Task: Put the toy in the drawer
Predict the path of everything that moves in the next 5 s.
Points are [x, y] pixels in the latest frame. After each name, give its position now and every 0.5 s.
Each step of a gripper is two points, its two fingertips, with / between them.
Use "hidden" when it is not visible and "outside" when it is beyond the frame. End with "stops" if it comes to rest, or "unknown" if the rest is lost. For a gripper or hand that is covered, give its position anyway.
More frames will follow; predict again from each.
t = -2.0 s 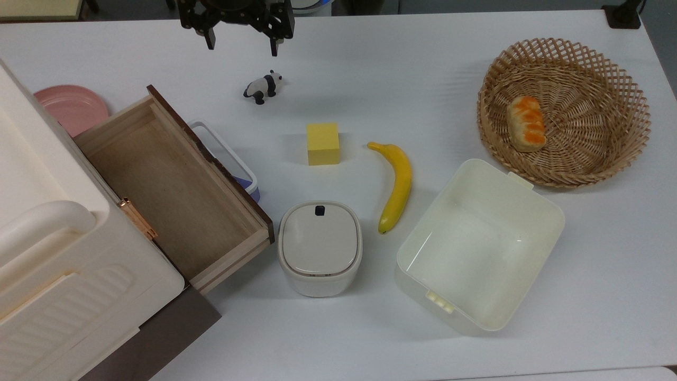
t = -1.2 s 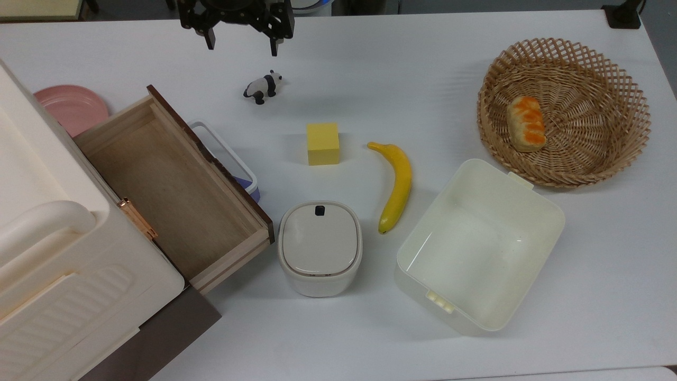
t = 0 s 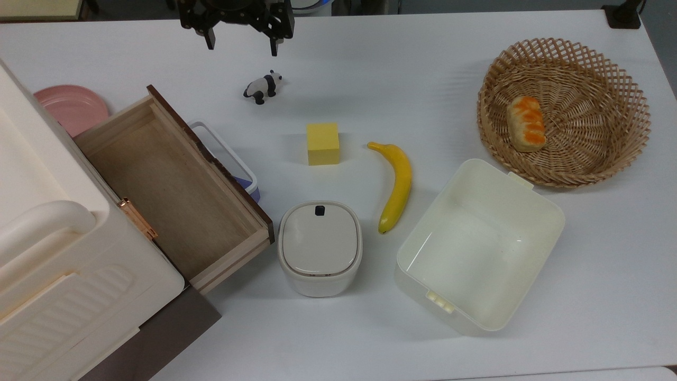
gripper: [214, 47]/[271, 52] [214, 47]/[271, 52] [214, 47]/[271, 52] [215, 46]/[272, 51] [219, 44]/[276, 48] [235, 48]/[292, 51] [253, 60]/[305, 57] [252, 64]/[299, 55] [254, 65]/[298, 68] [250, 60]/[292, 74] [249, 65]/[287, 82]

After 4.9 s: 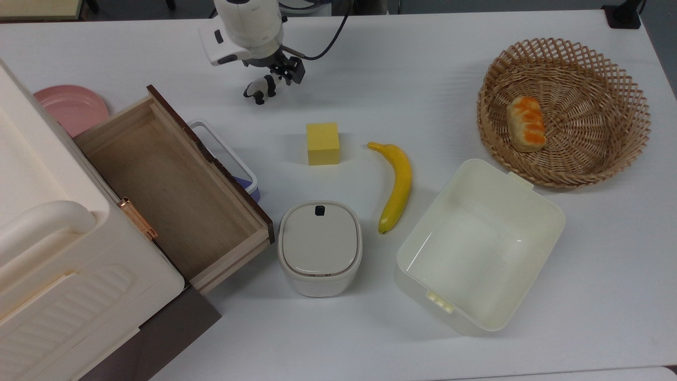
black and white toy panda: [263, 88] [263, 88] [265, 91] [267, 93] [270, 89] [276, 67] [228, 89] [164, 133] [152, 165] [158, 183] [158, 183]
gripper: [252, 65]/[290, 81] [250, 70]/[285, 88] [260, 83]/[283, 96] [264, 88]/[279, 96] [268, 85]/[283, 93] [271, 66]/[290, 74] [241, 74]/[260, 84] [156, 128]/[170, 140] [157, 174]/[168, 187] [154, 174]/[171, 194] [144, 142]/[174, 174]

